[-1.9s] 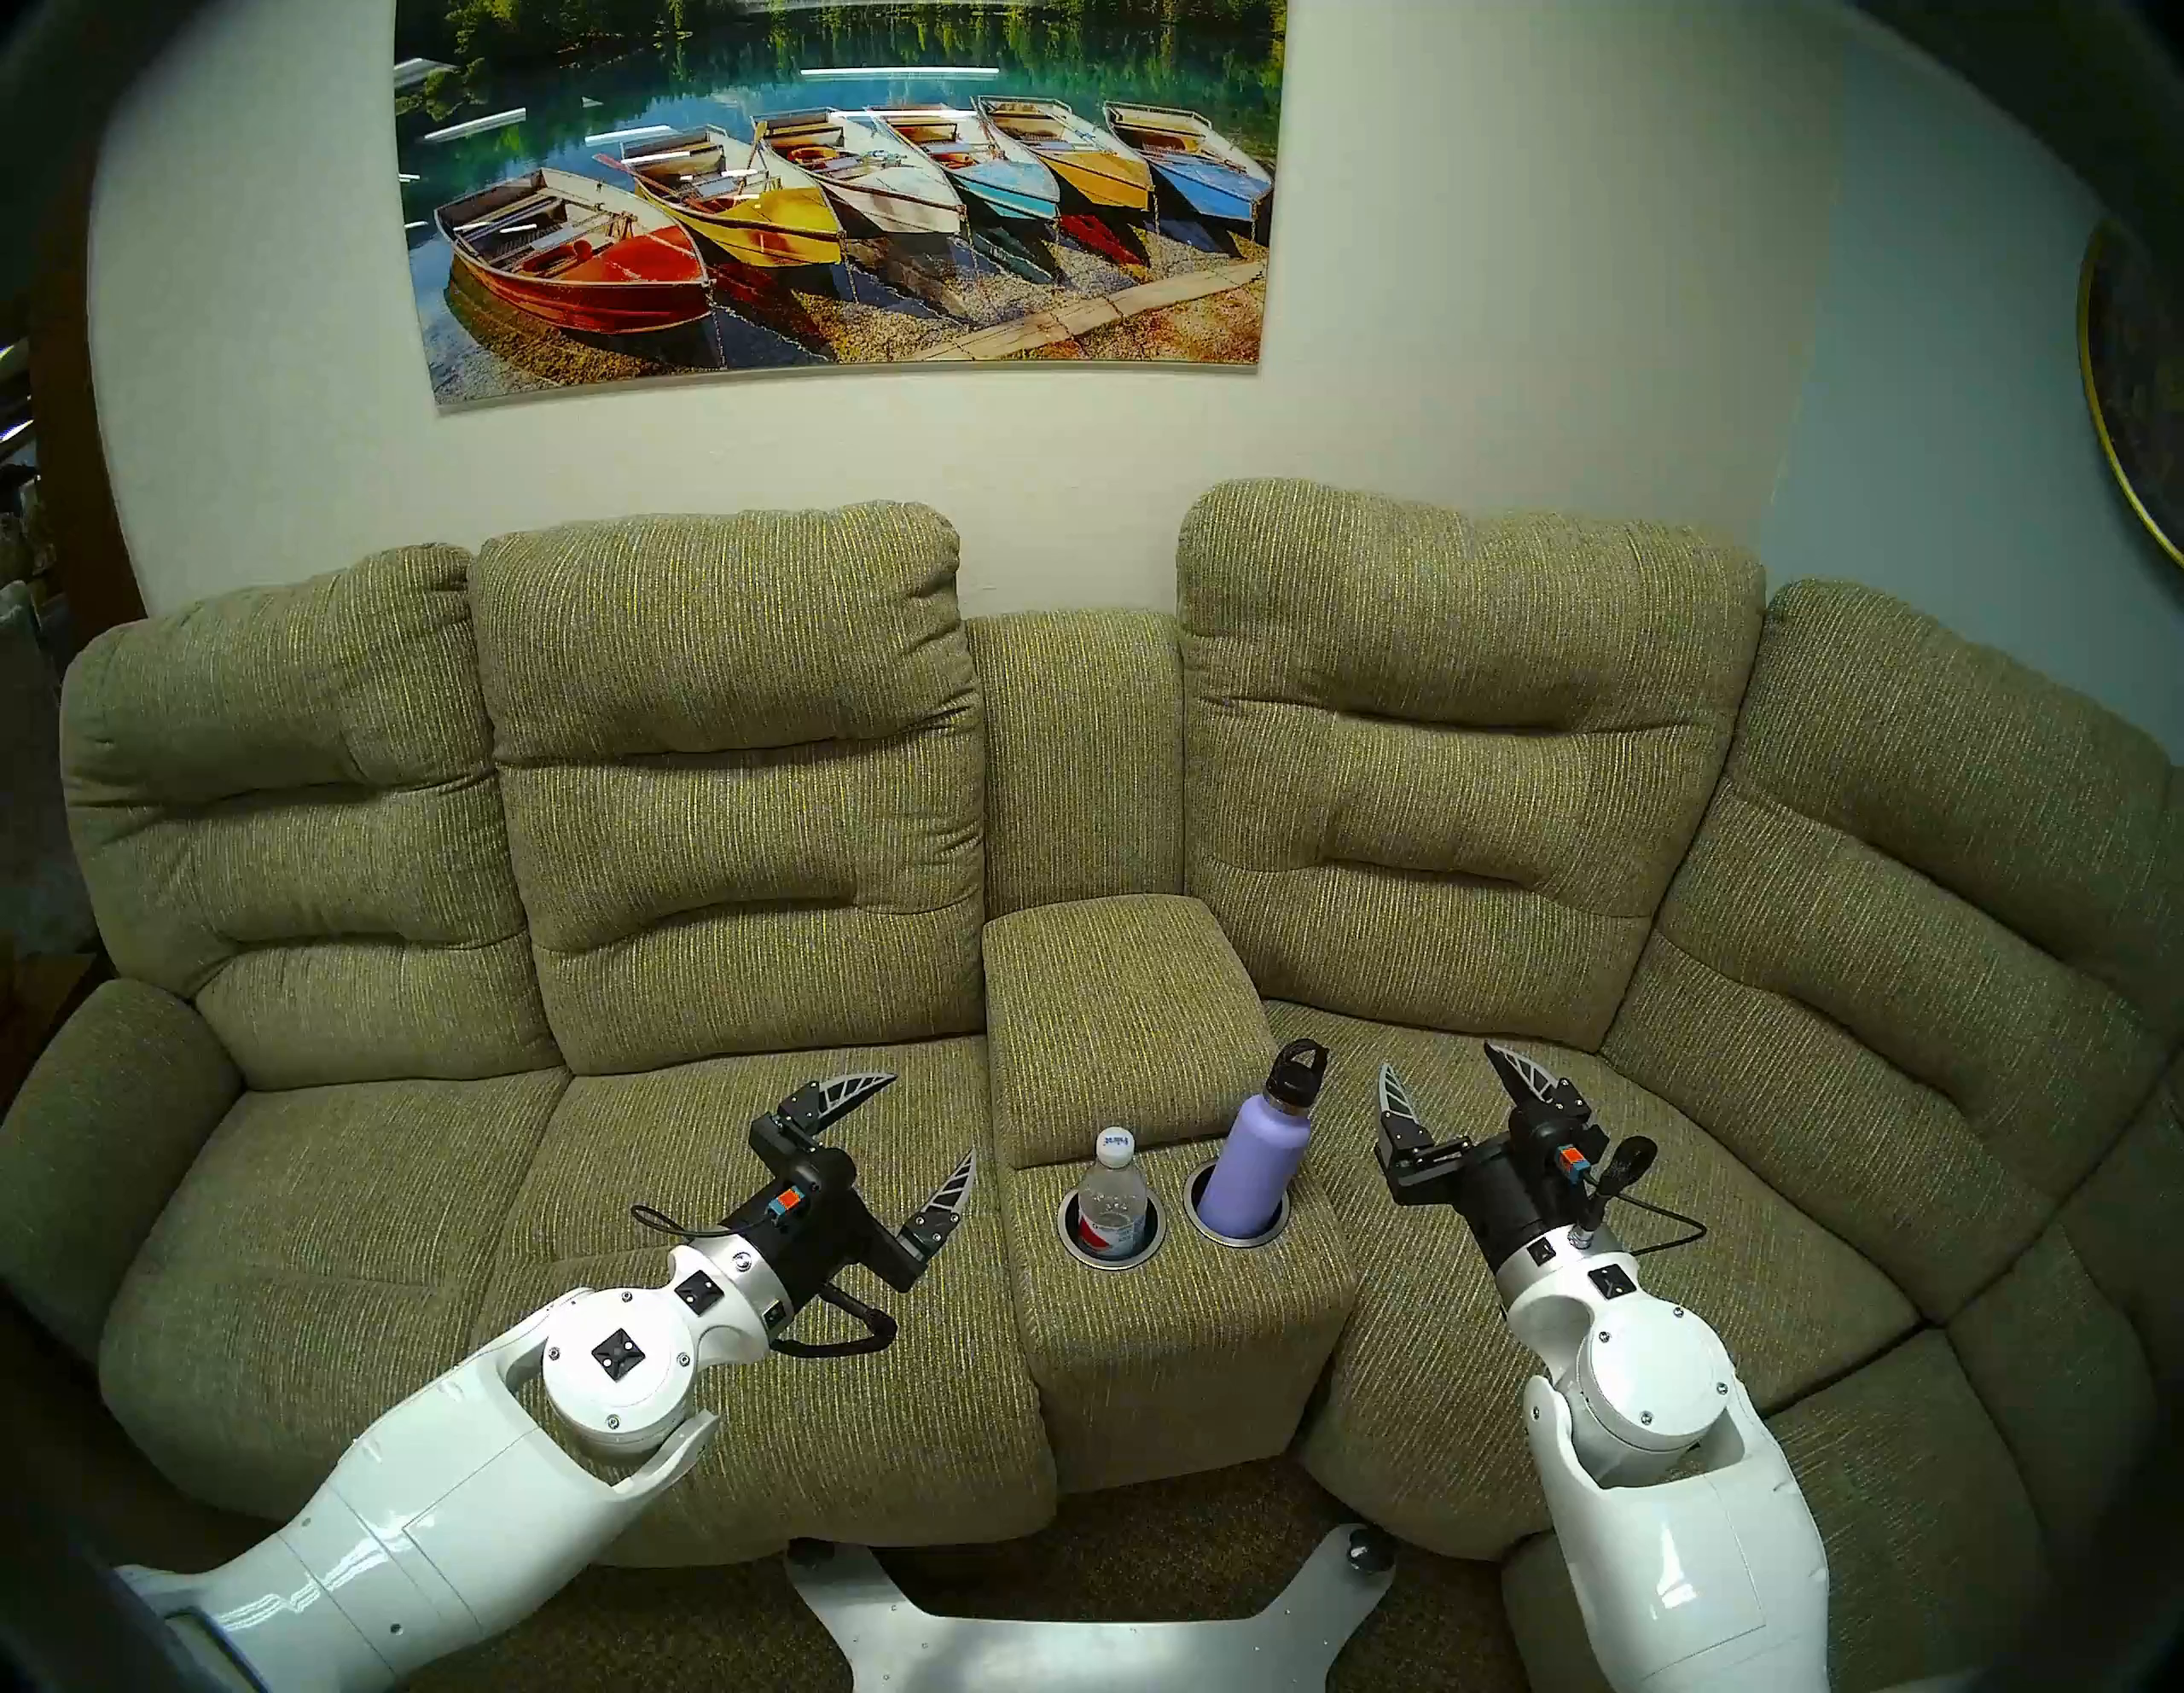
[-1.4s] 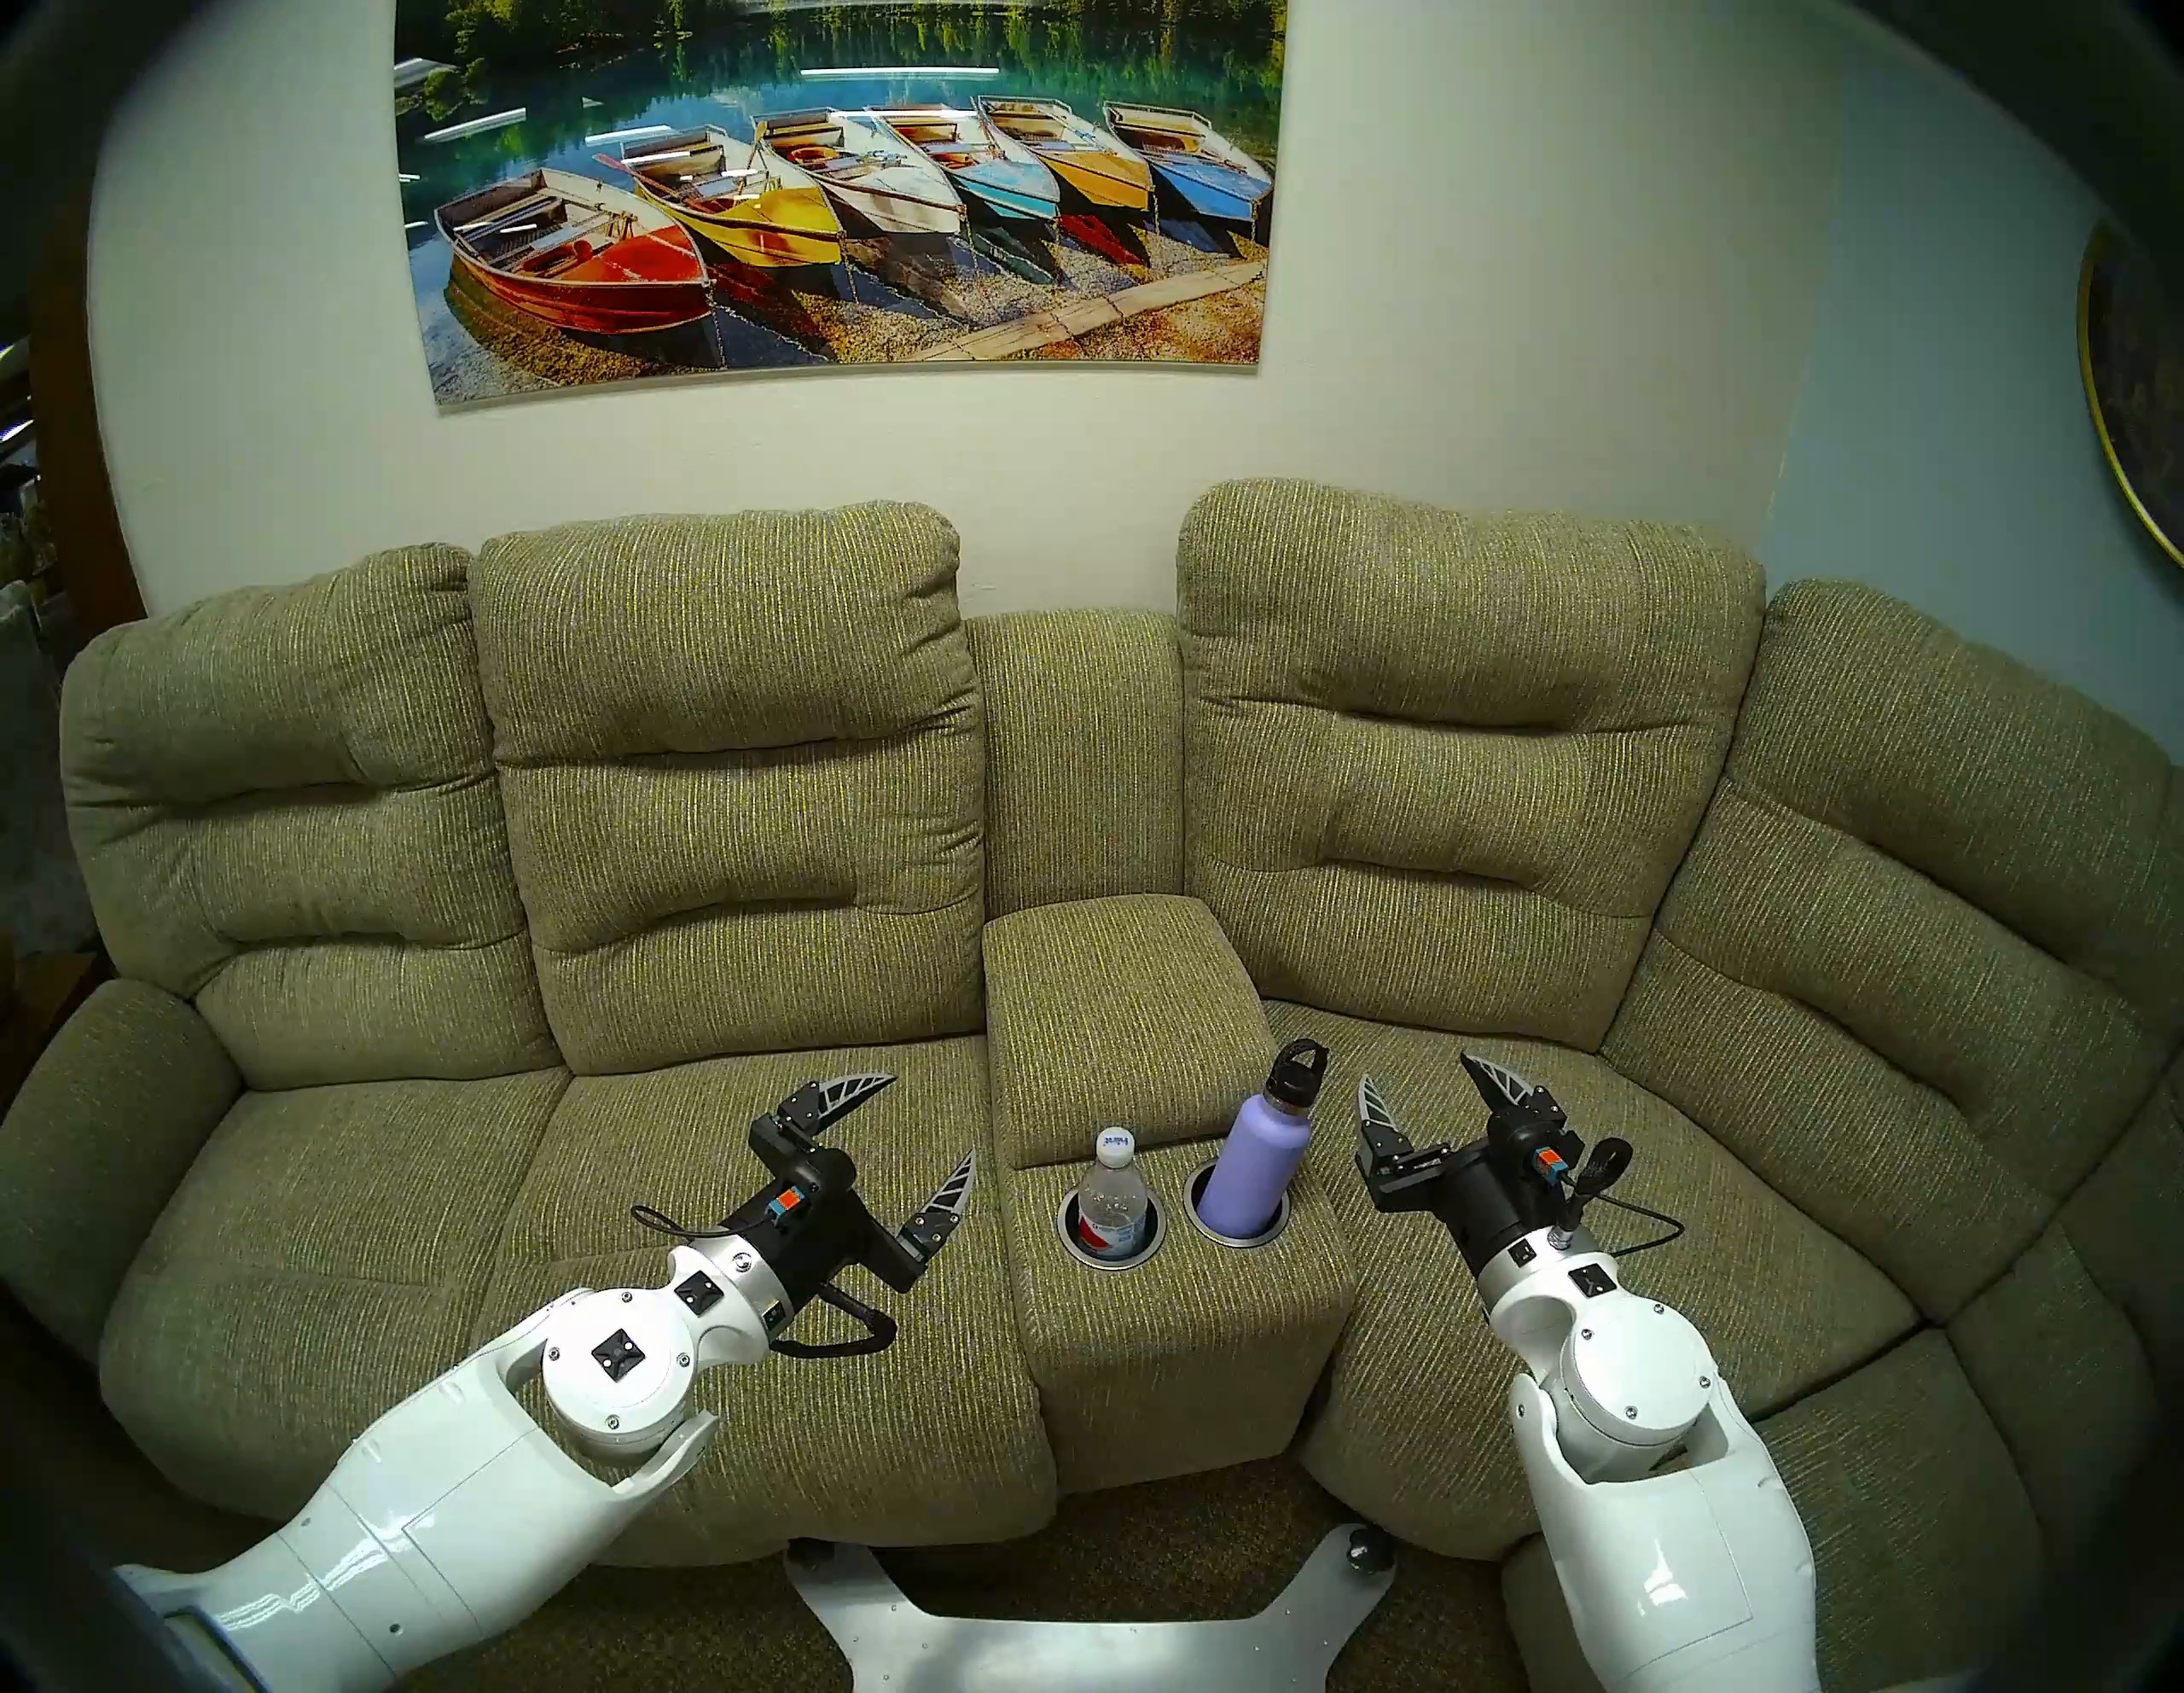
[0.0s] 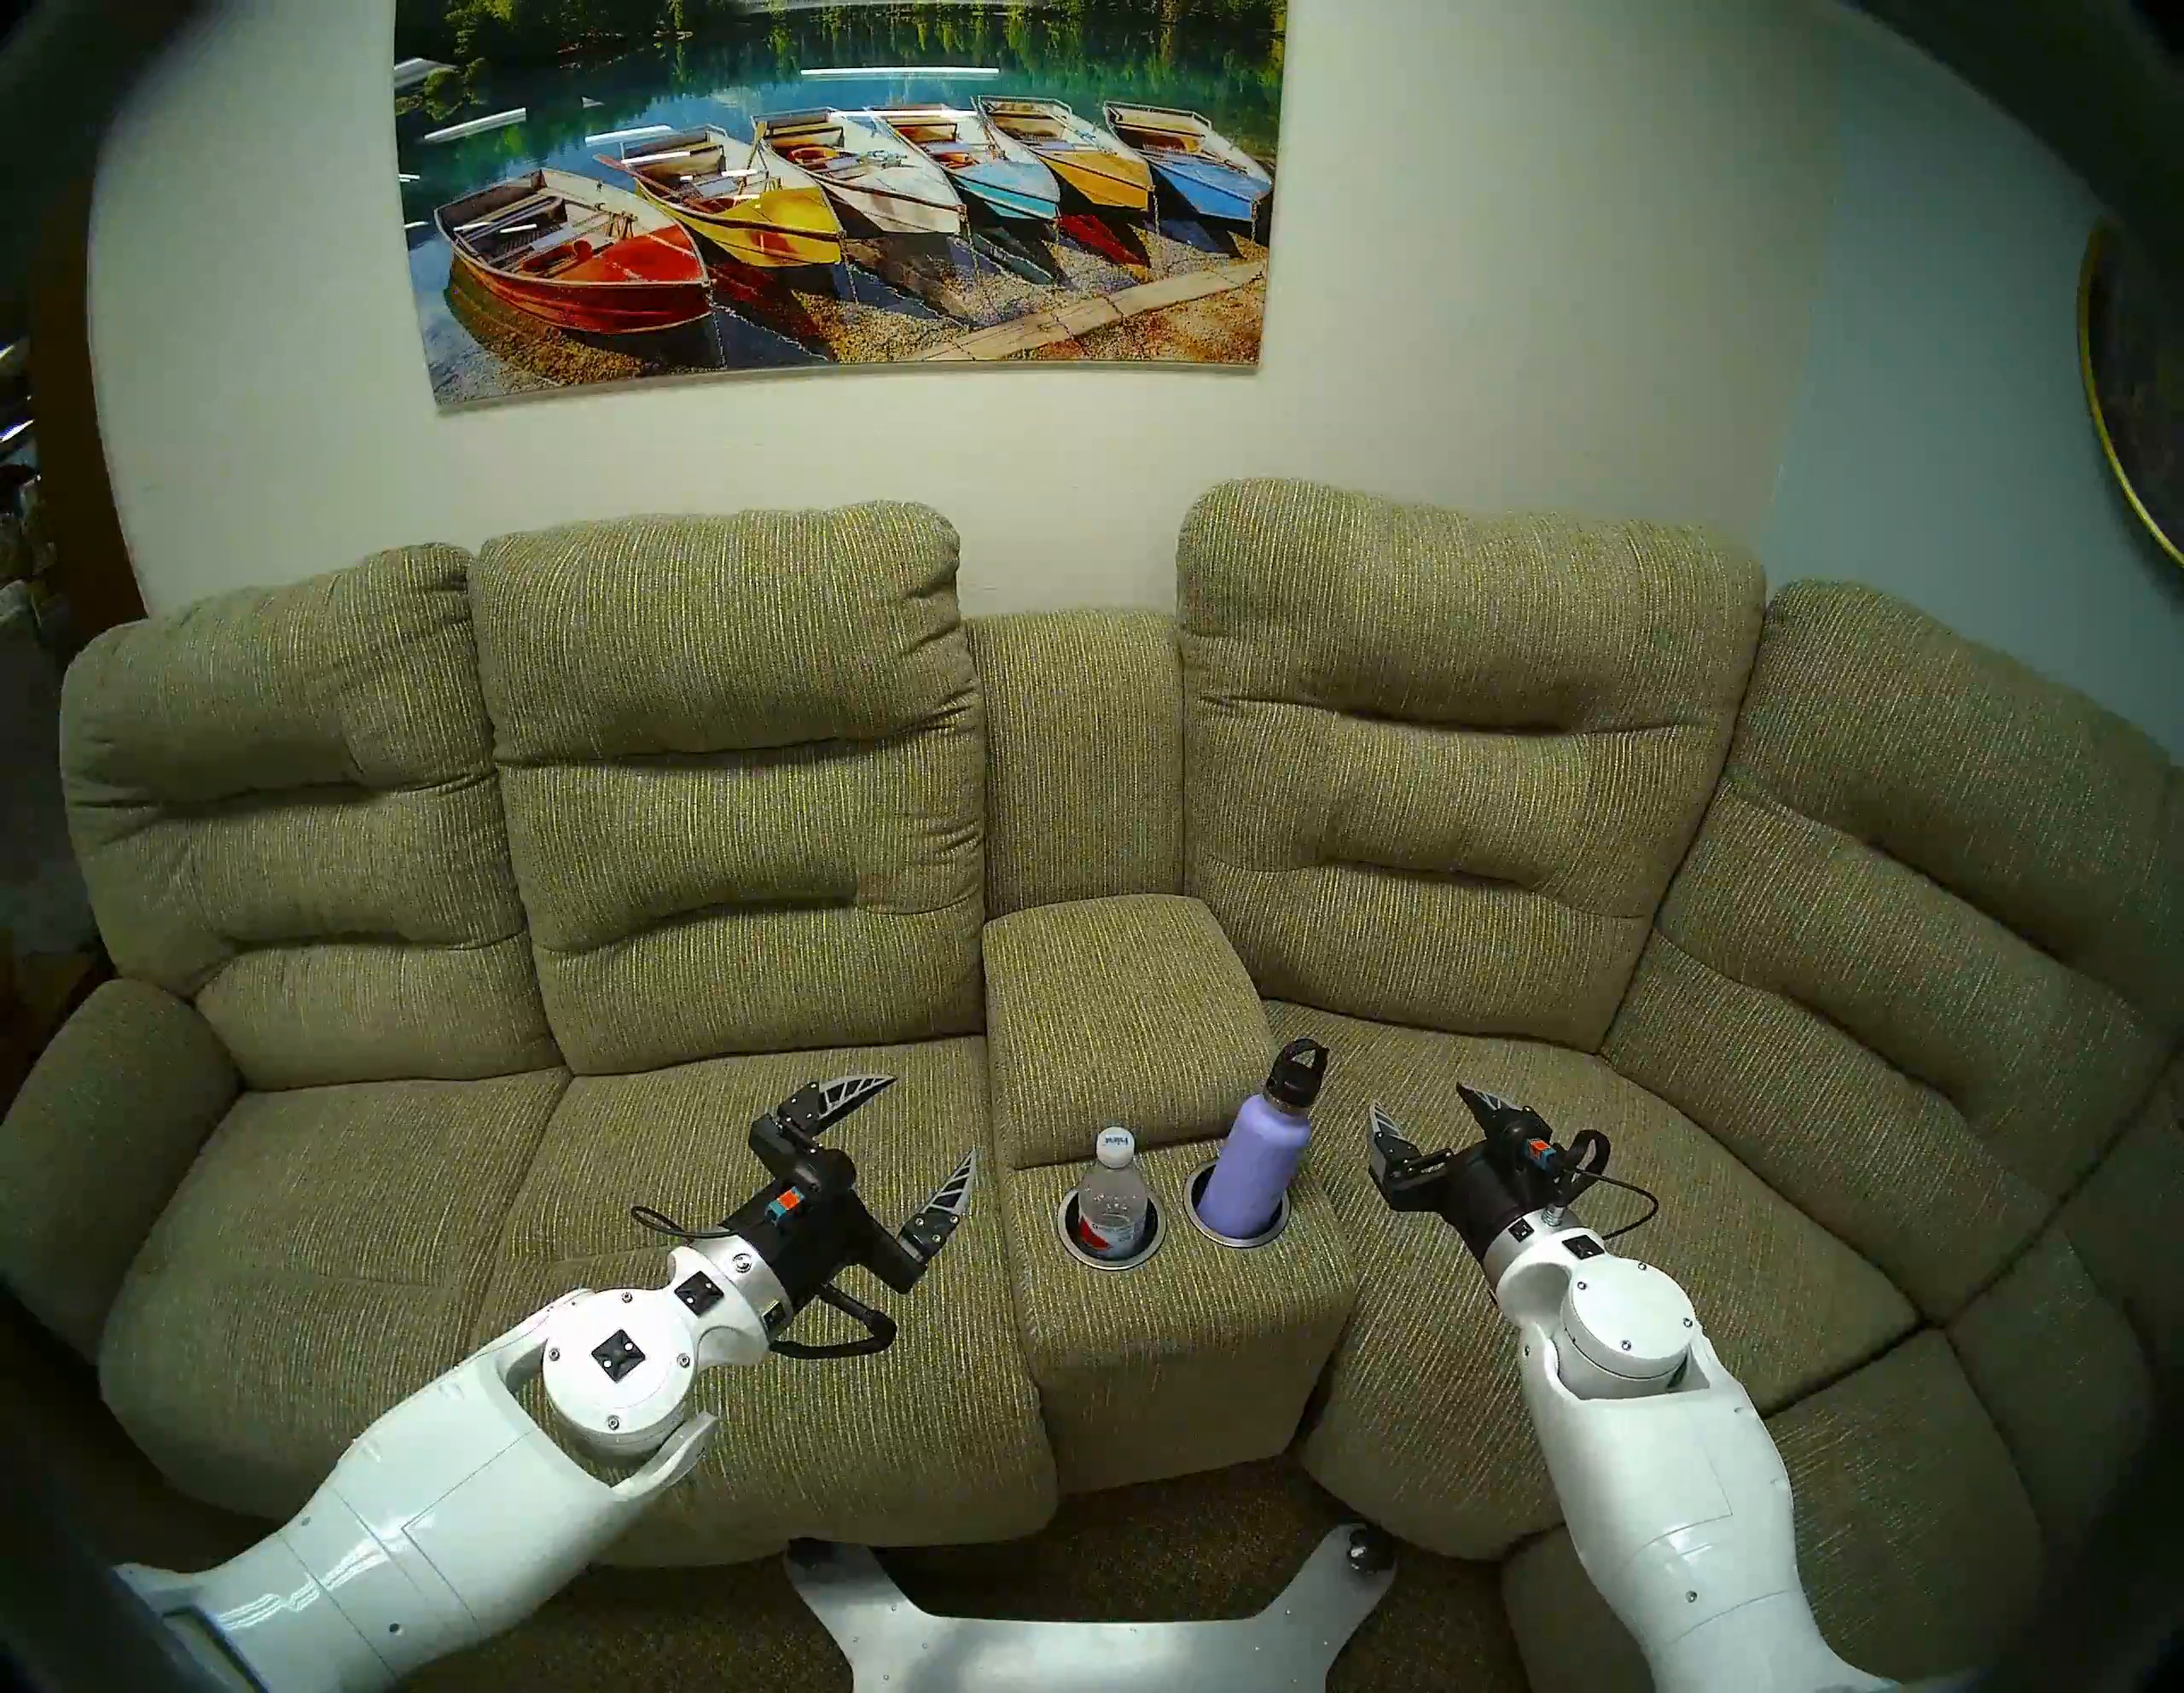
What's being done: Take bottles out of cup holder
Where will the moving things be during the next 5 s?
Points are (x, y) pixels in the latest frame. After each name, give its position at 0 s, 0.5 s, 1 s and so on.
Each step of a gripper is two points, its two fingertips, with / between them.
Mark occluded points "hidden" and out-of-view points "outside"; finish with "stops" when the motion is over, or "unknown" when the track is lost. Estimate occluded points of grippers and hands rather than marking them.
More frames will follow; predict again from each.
robot's right gripper: (1453, 1085)/(1371, 1099) (1438, 1086)/(1360, 1101) (1424, 1072)/(1349, 1088) (1408, 1060)/(1336, 1077) (1394, 1061)/(1323, 1077) (1391, 1041)/(1321, 1055) (1392, 1027)/(1322, 1041) (1379, 1050)/(1310, 1065) (1371, 1054)/(1303, 1069) (1373, 1040)/(1306, 1053) (1375, 1021)/(1308, 1034)

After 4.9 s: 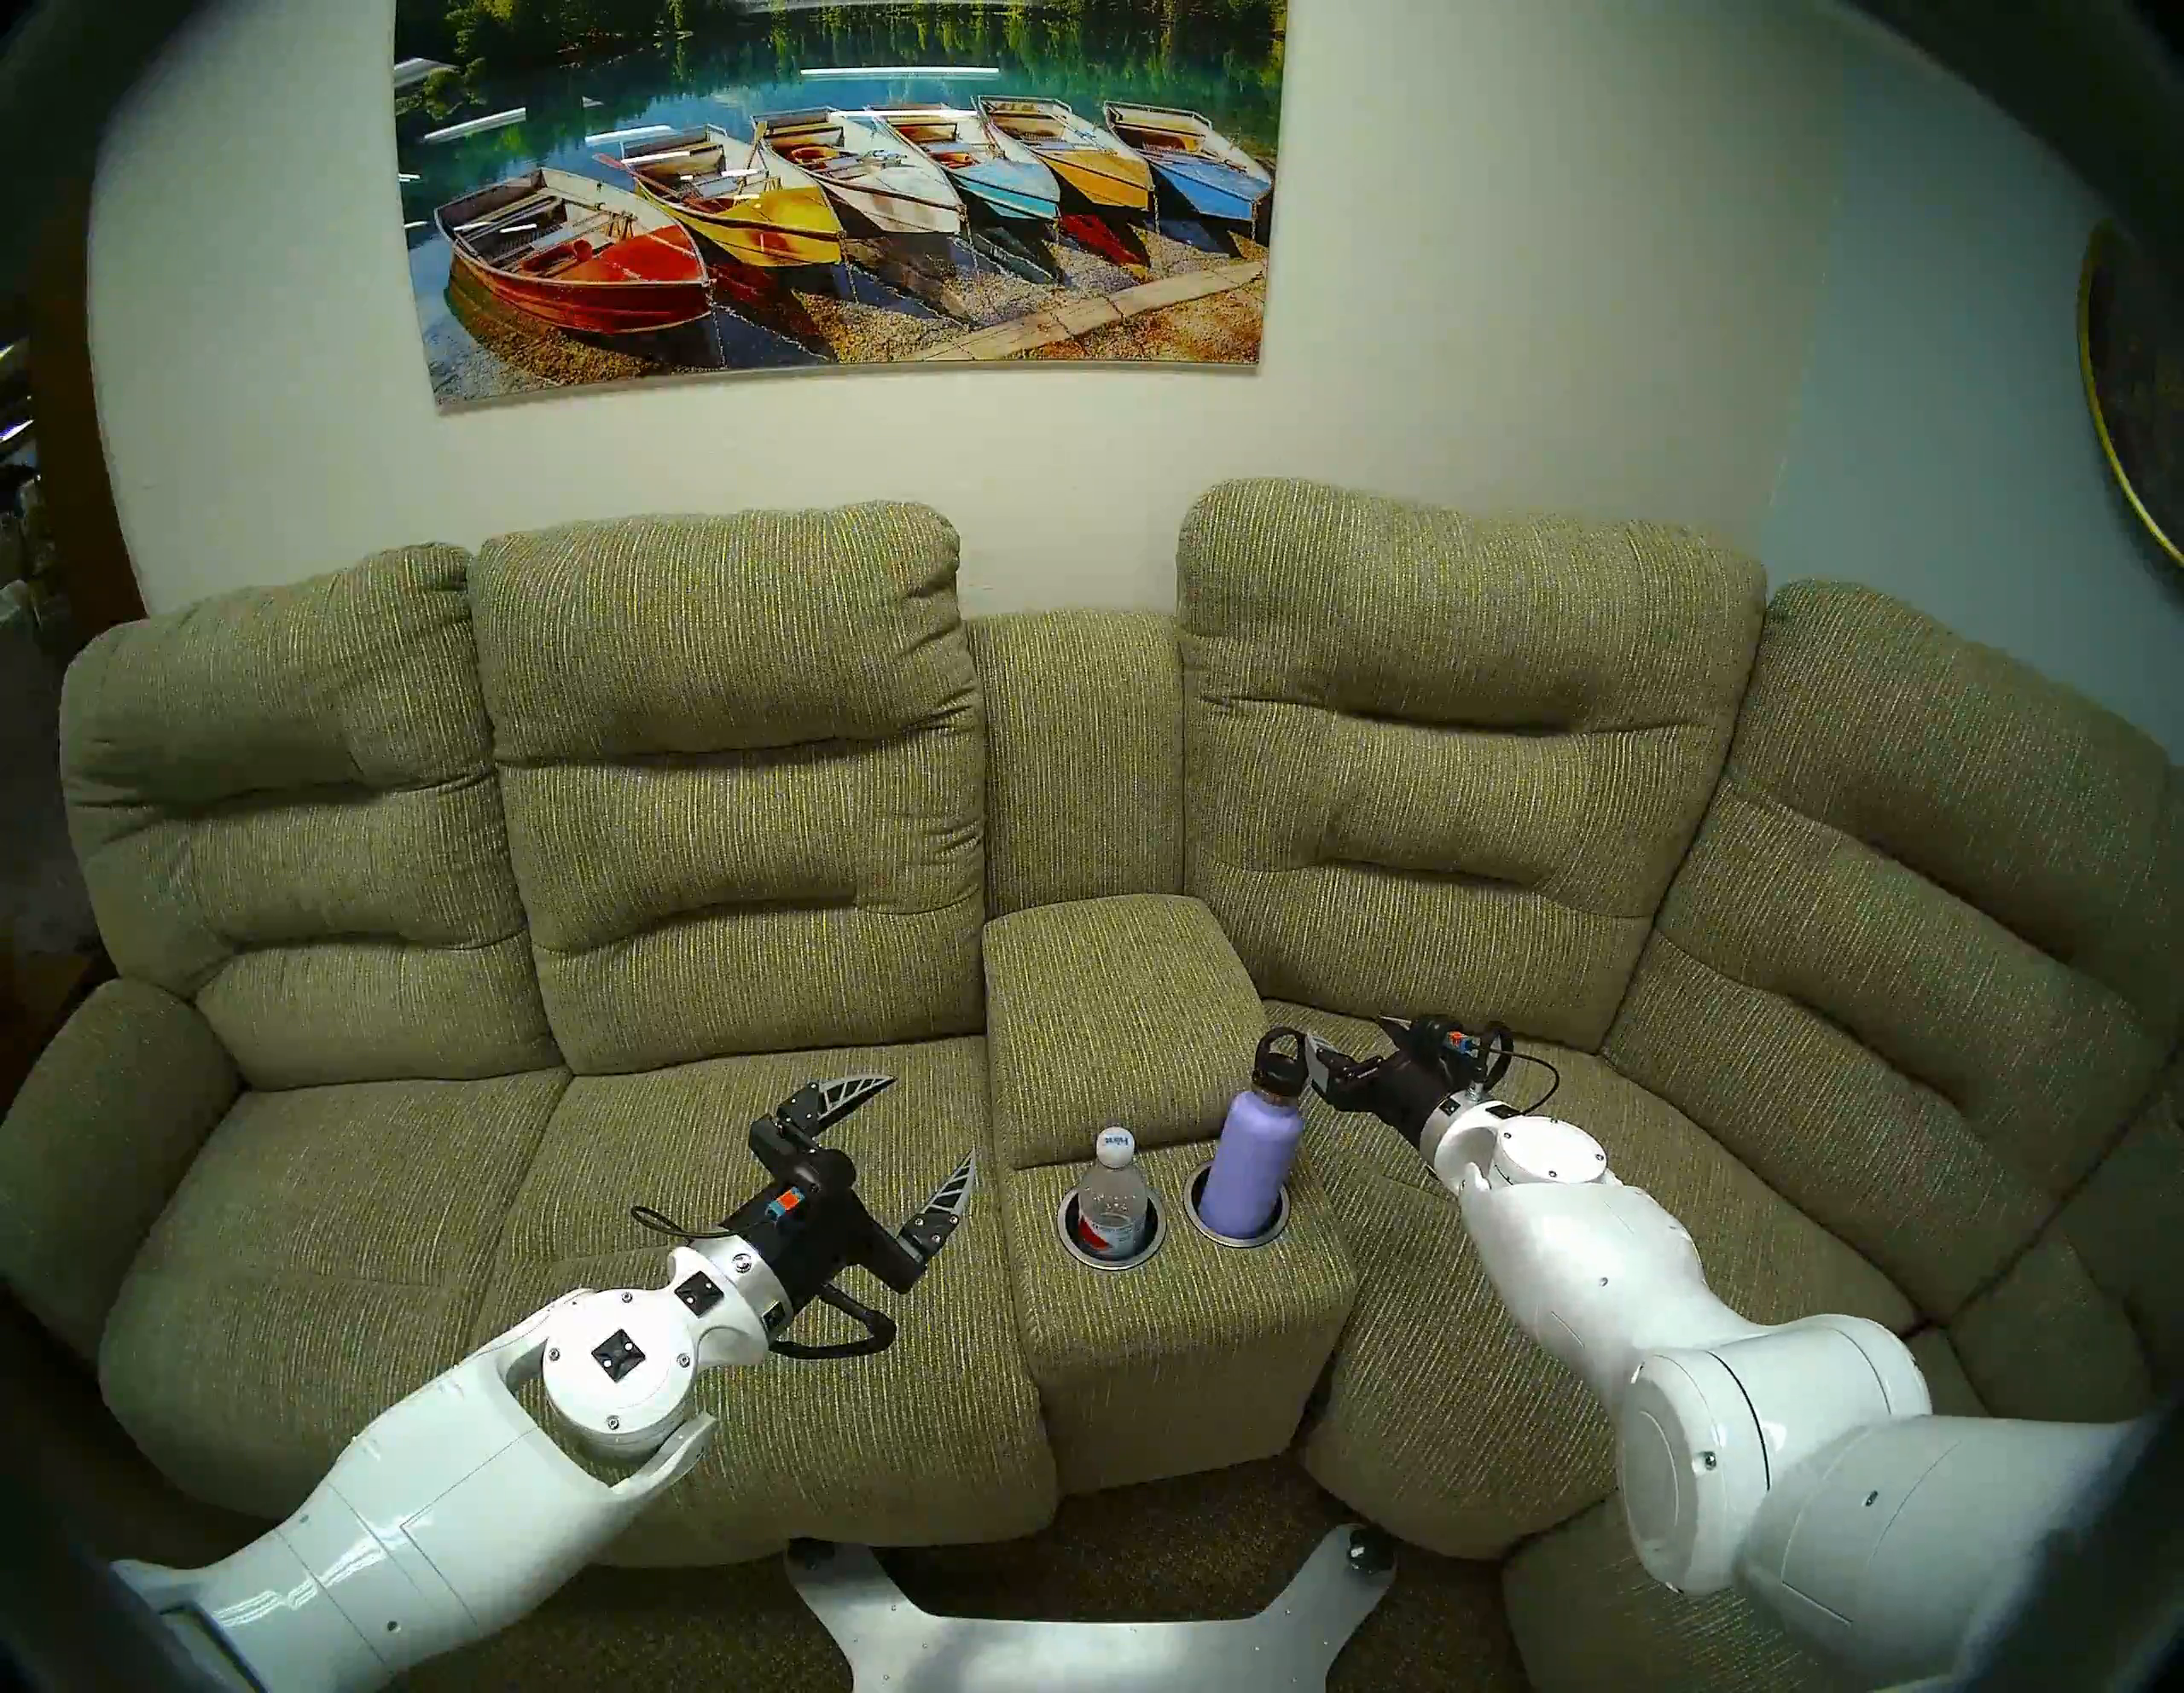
robot's right gripper: (1375, 1018)/(1308, 1031) (1368, 1030)/(1301, 1043) (1346, 1020)/(1281, 1034) (1329, 1043)/(1268, 1048) (1300, 1044)/(1239, 1060) (1289, 1034)/(1226, 1053) (1276, 1023)/(1214, 1043) (1285, 1038)/(1221, 1056) (1280, 1054)/(1216, 1072) (1284, 1056)/(1219, 1072) (1264, 1061)/(1230, 1069)

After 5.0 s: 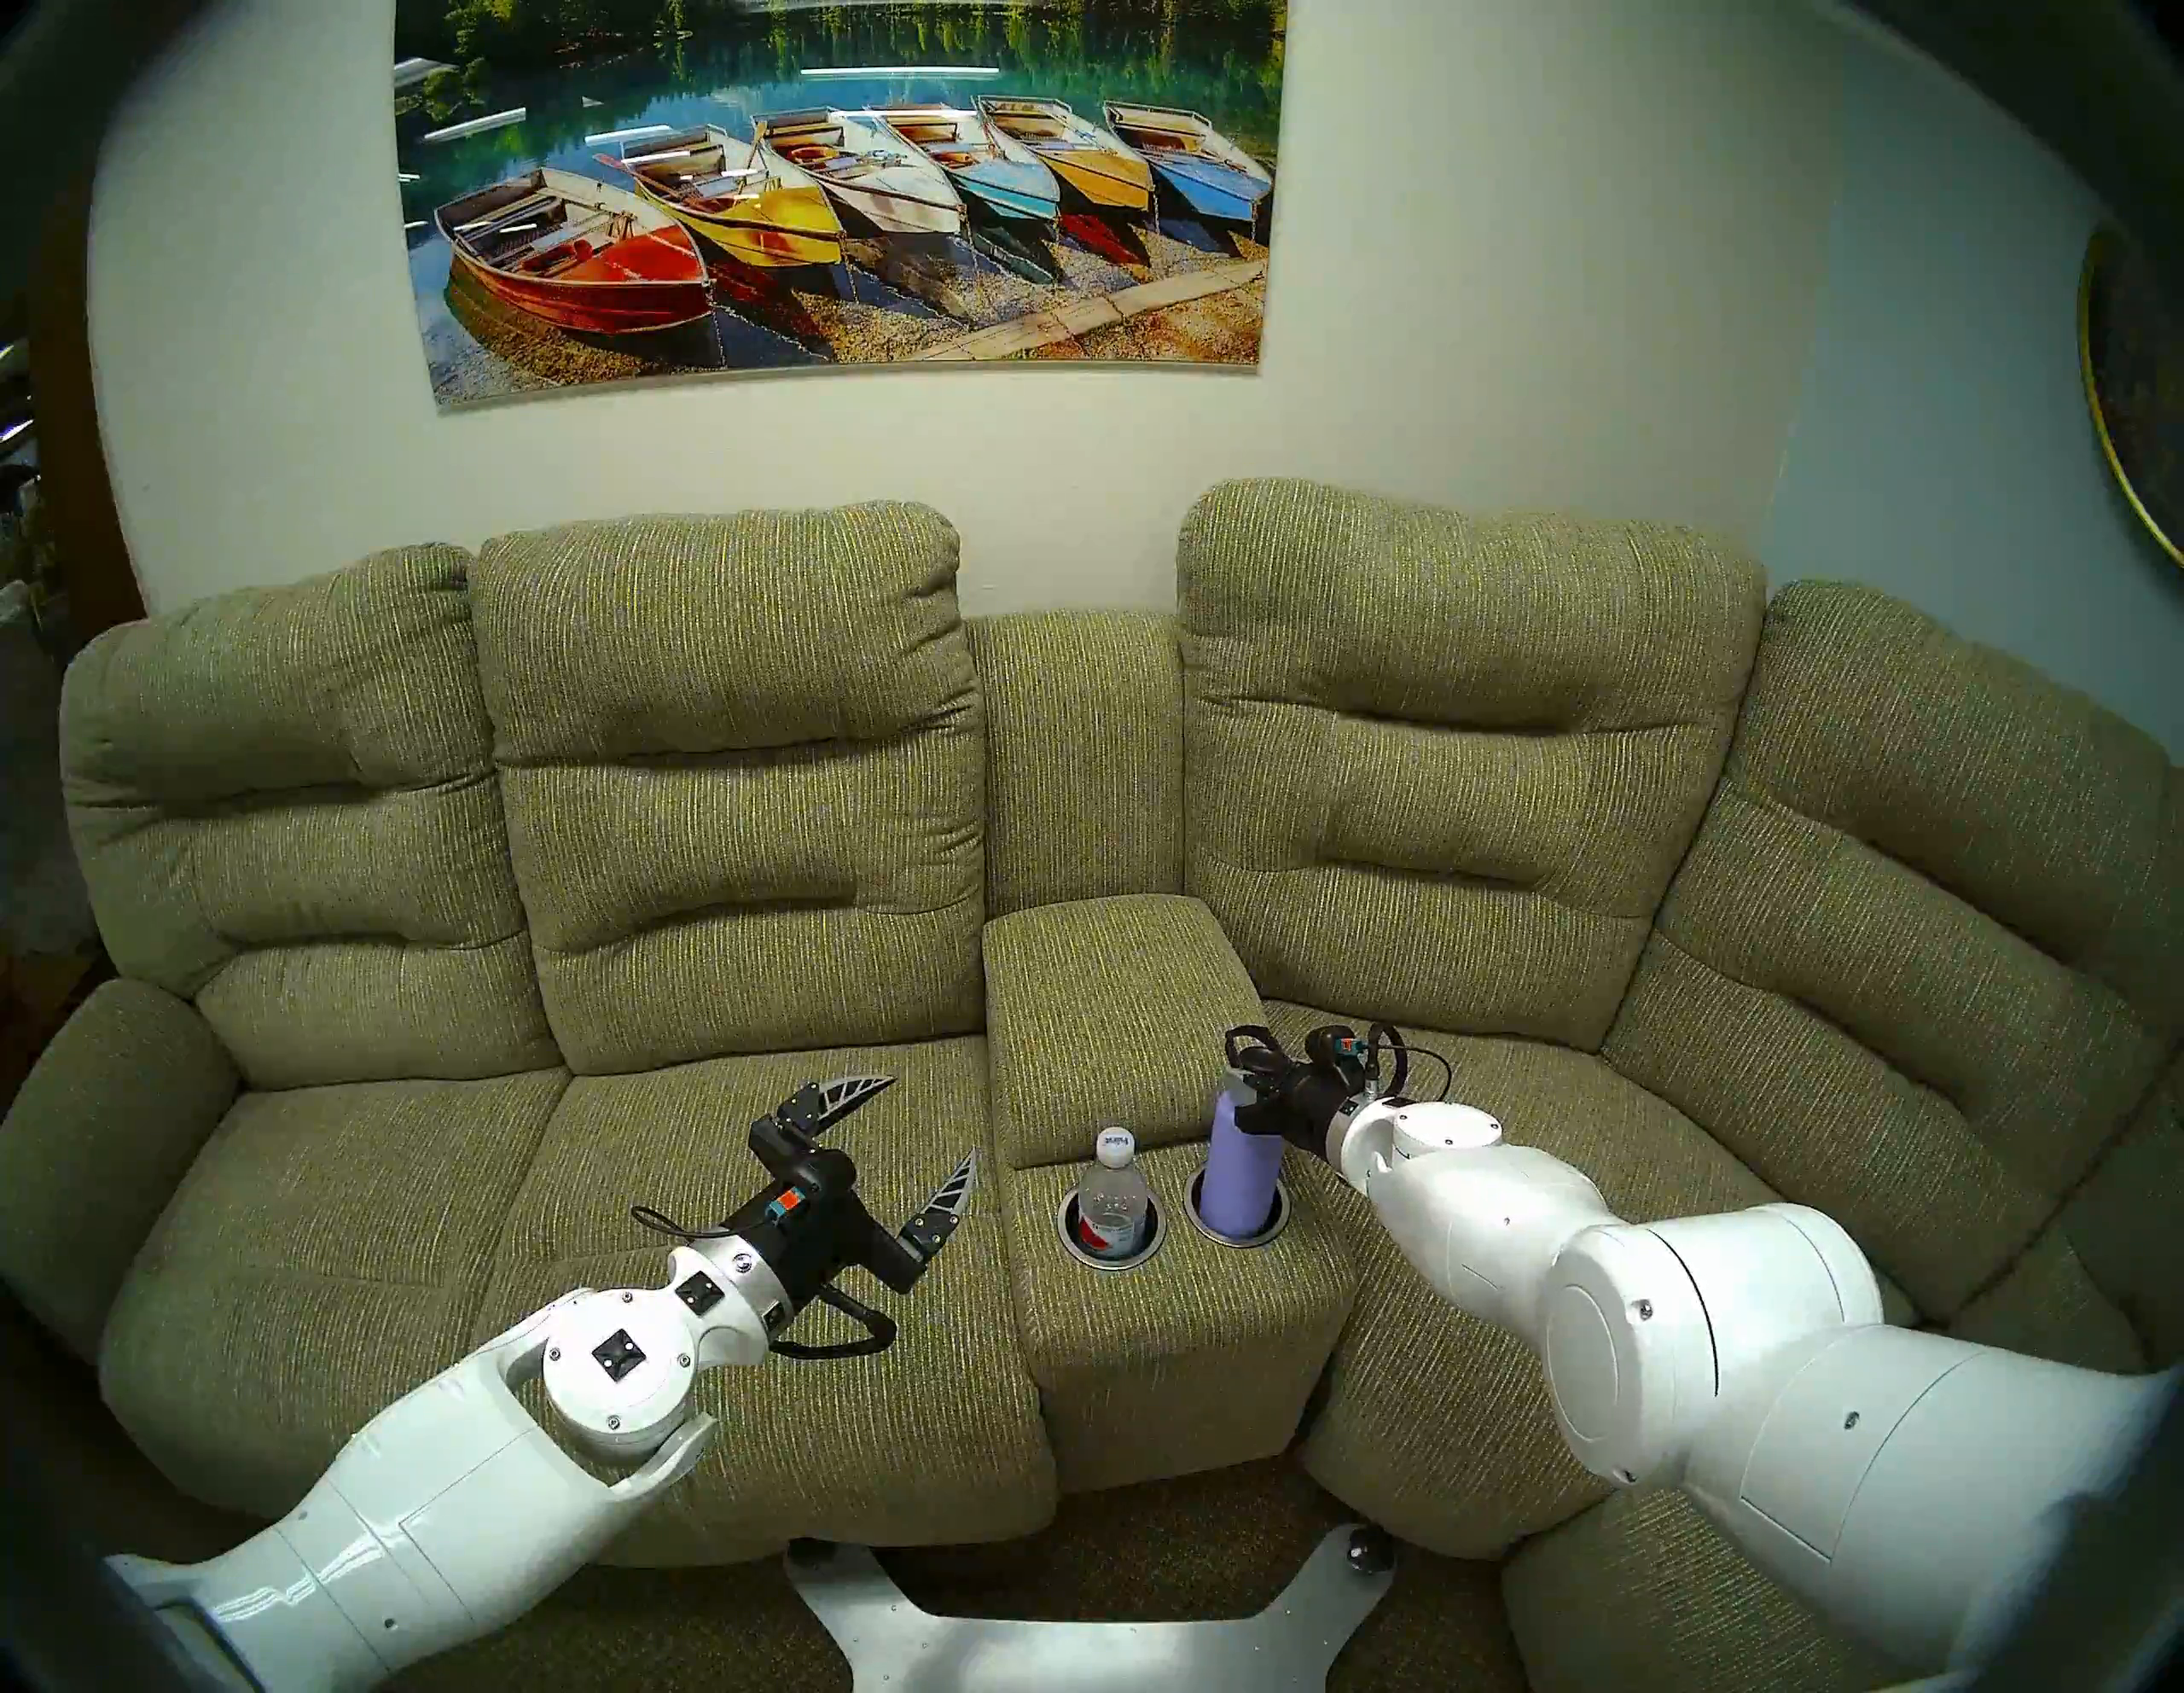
purple water bottle: (1242, 1147) (1259, 1103) (1280, 1056) (1324, 1004) (1370, 1047) (1384, 1110) (1378, 1118) (1368, 1113) (1336, 1082) (1309, 1058) (1304, 1058)
robot's right gripper: (1264, 1061)/(1230, 1069) (1268, 1025)/(1237, 1034) (1314, 951)/(1282, 960) (1367, 908)/(1333, 917) (1414, 953)/(1380, 959) (1422, 1022)/(1388, 1027) (1419, 1015)/(1385, 1020) (1415, 998)/(1370, 1004) (1433, 909)/(1362, 923) (1329, 951)/(1262, 978) (1353, 937)/(1282, 961)

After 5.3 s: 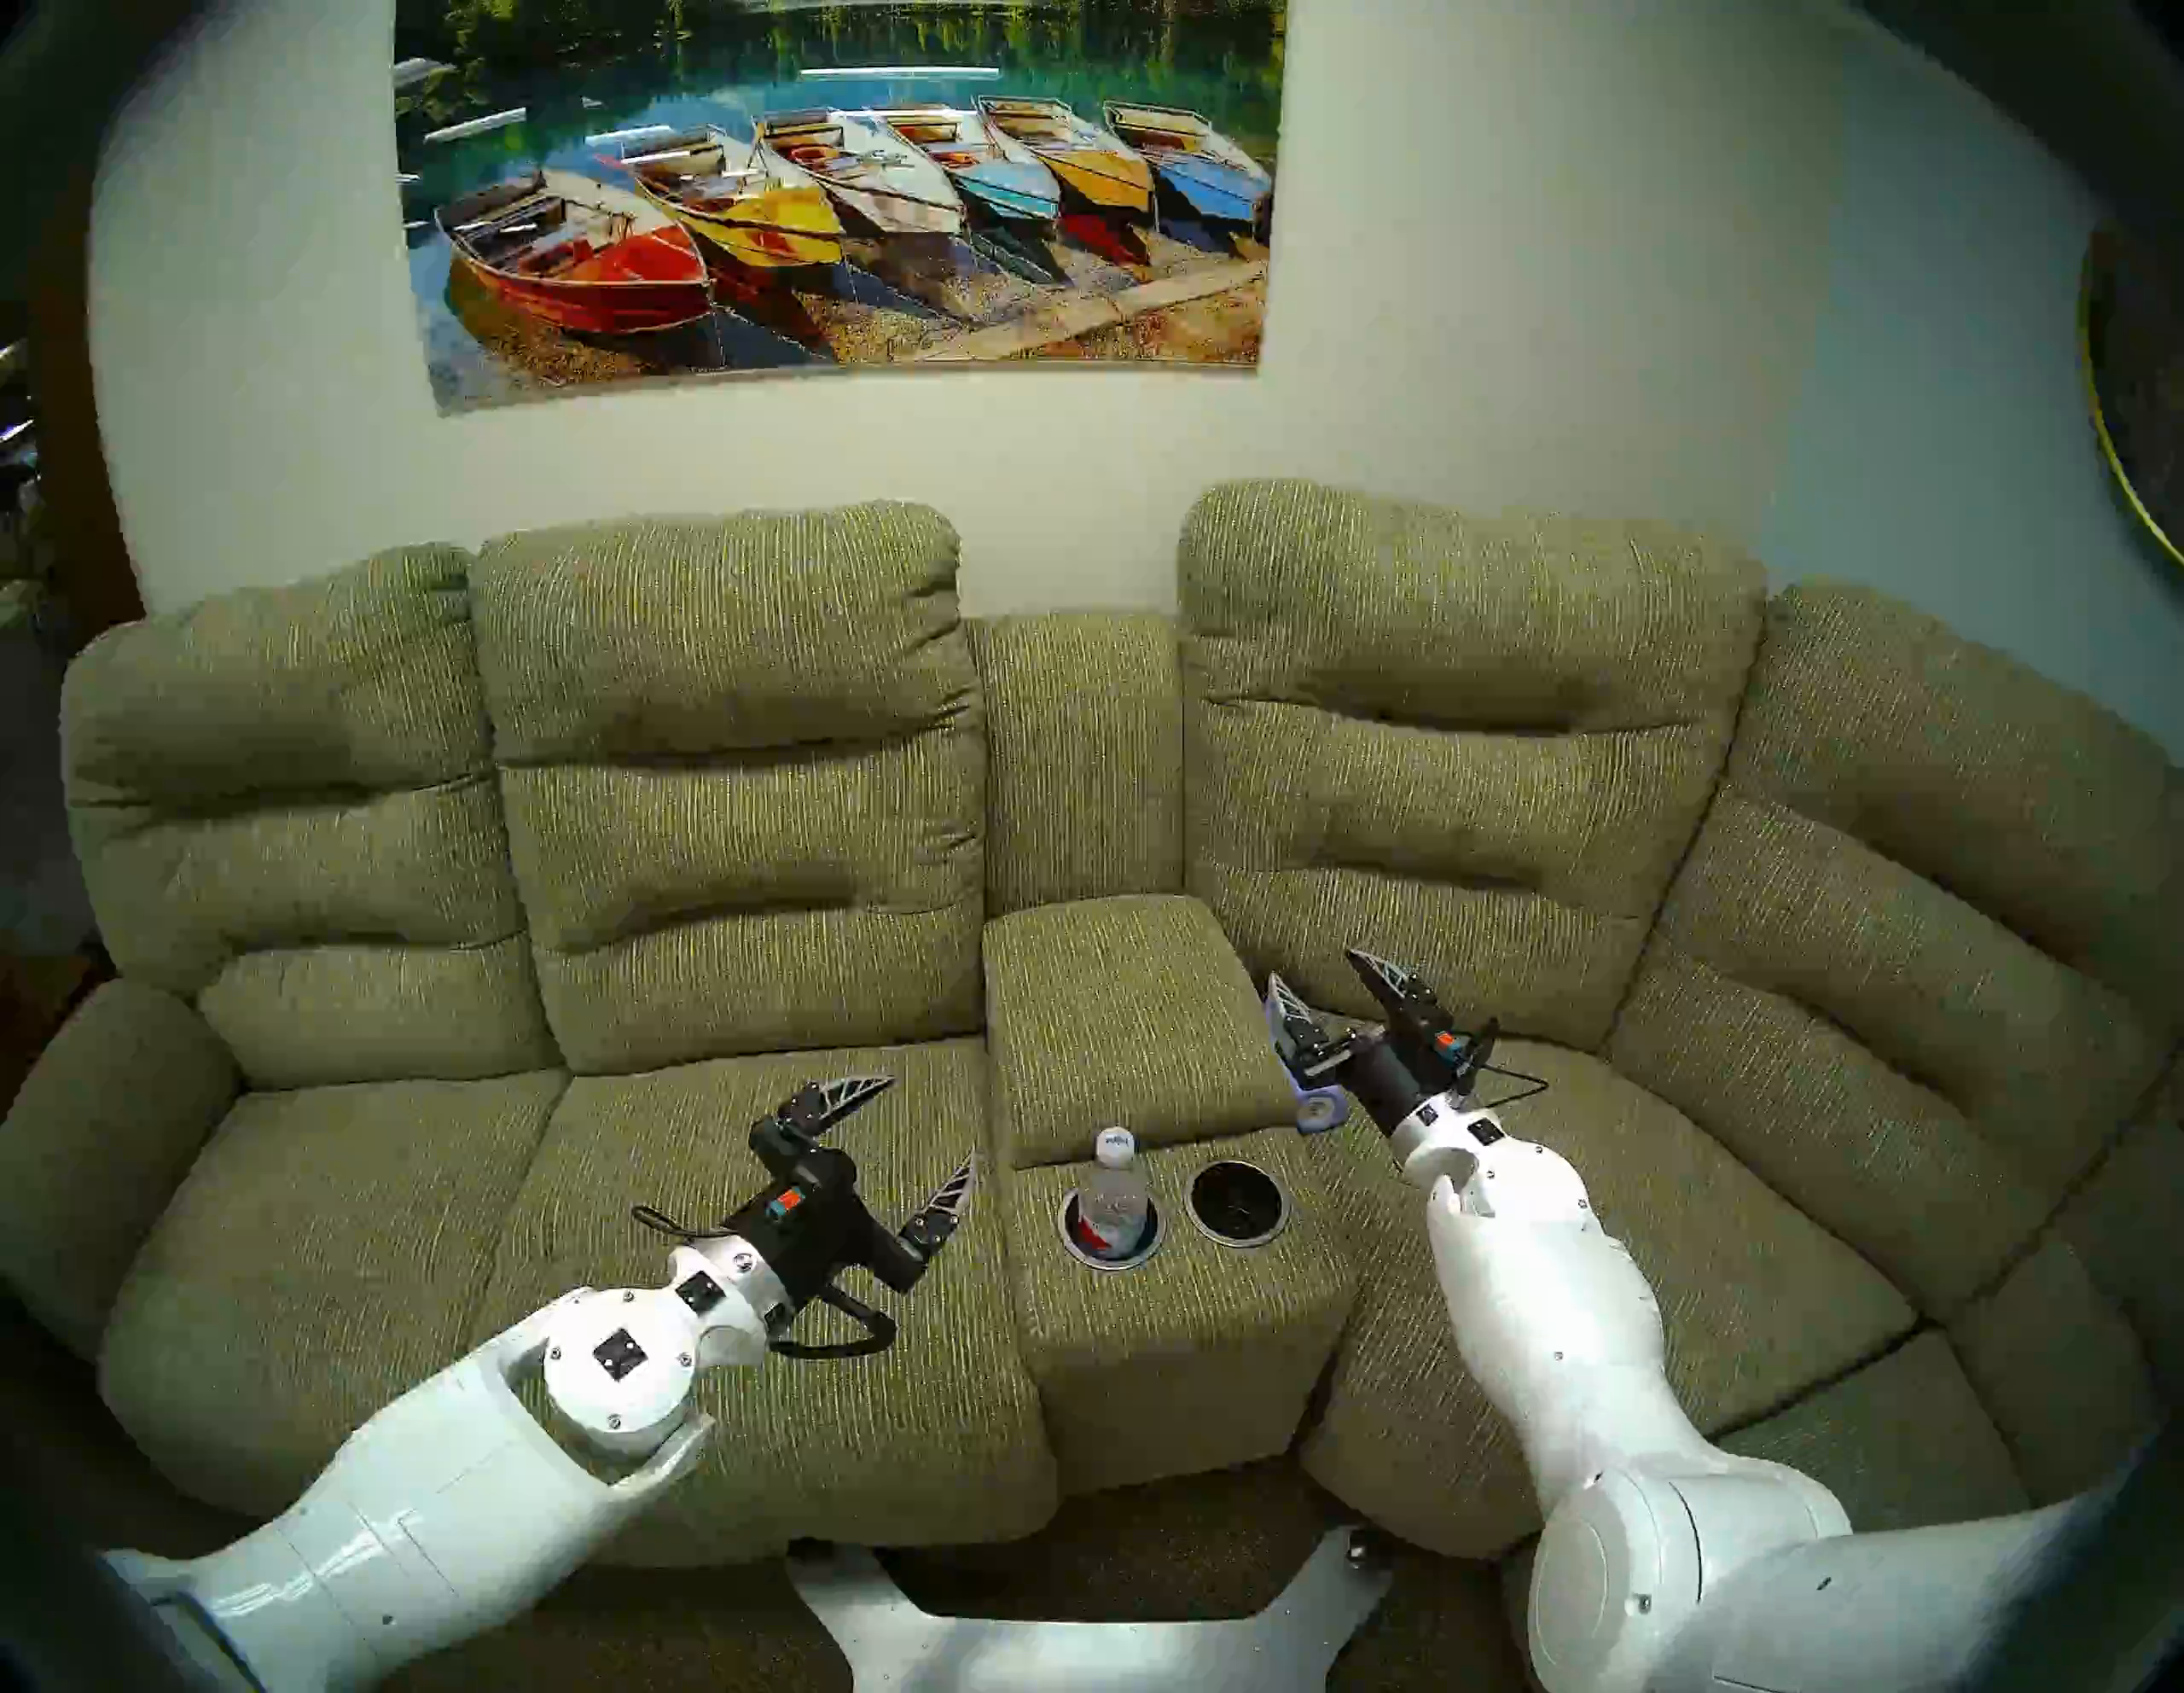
robot's right gripper: (1342, 951)/(1271, 975) (1302, 993)/(1227, 1011) (1259, 1028)/(1181, 1048) (1266, 1073)/(1184, 1087) (1273, 1095)/(1187, 1107) (1273, 1092)/(1187, 1103) (1243, 1115)/(1160, 1126) (1215, 1090)/(1133, 1107) (1199, 1098)/(1120, 1118) (1174, 1086)/(1098, 1110) (1172, 1100)/(1097, 1121)

